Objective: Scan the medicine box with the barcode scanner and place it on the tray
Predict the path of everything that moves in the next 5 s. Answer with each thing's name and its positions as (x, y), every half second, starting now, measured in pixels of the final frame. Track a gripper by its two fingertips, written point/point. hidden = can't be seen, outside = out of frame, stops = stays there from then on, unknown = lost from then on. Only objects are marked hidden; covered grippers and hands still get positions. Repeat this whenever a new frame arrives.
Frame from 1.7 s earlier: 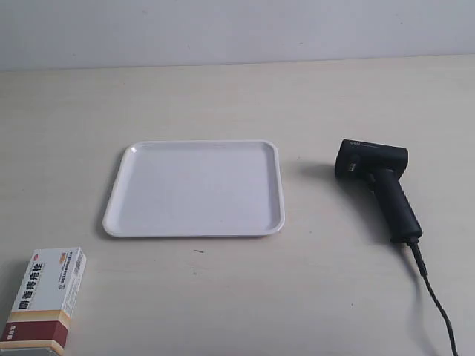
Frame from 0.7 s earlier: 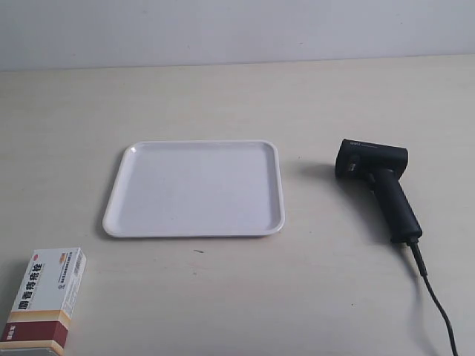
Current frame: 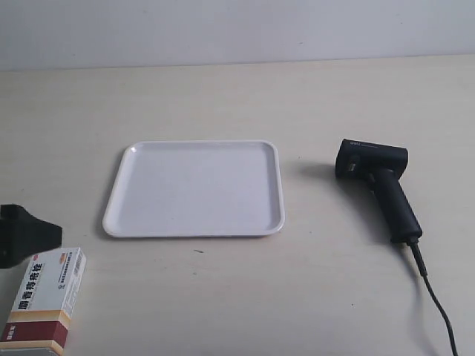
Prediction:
white and red medicine box: (45, 303) (45, 303) (45, 303) (45, 299) (72, 192) (117, 133) (153, 148) (158, 159) (159, 160) (157, 160) (154, 165)
black corded barcode scanner: (381, 185) (381, 185) (381, 185) (381, 185) (381, 185) (381, 185) (381, 185) (381, 185) (382, 185) (373, 182) (358, 178)
robot's left gripper: (15, 239)/(59, 236) (21, 249)/(72, 259) (17, 260)/(79, 278) (36, 269)/(84, 282) (89, 161)/(120, 170) (138, 108)/(162, 122) (172, 124)/(173, 161) (176, 141)/(174, 178) (176, 141)/(174, 178) (176, 141)/(174, 178) (177, 152)/(170, 190)
robot's right gripper: outside outside outside outside outside outside (447, 193)/outside (382, 171)/(438, 176) (357, 179)/(410, 179) (364, 183)/(402, 181) (336, 177)/(373, 165)

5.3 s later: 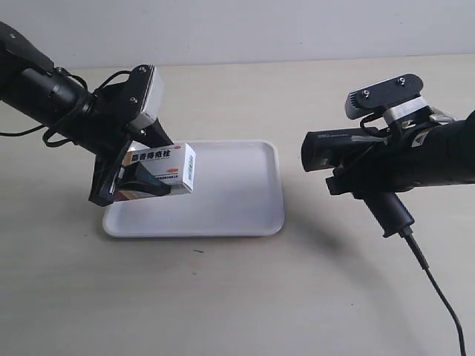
white and red medicine box: (154, 173) (170, 163) (179, 167) (185, 176) (188, 179) stops
black corded barcode scanner: (358, 177) (381, 161) (385, 166) (385, 178) (384, 186) stops
robot's left gripper: (175, 156)/(167, 194) (185, 147)/(181, 185) (214, 141)/(217, 180) (207, 161)/(213, 195) (206, 154)/(216, 202) (192, 98)/(209, 130) (161, 95)/(163, 97) (108, 134)/(110, 137) (71, 143)/(73, 147) outside outside
robot's right gripper: (336, 176)/(373, 163) (349, 162)/(387, 152) (364, 180)/(402, 176) (364, 181)/(402, 178) (356, 178)/(410, 177) (415, 68)/(438, 67) outside outside stops

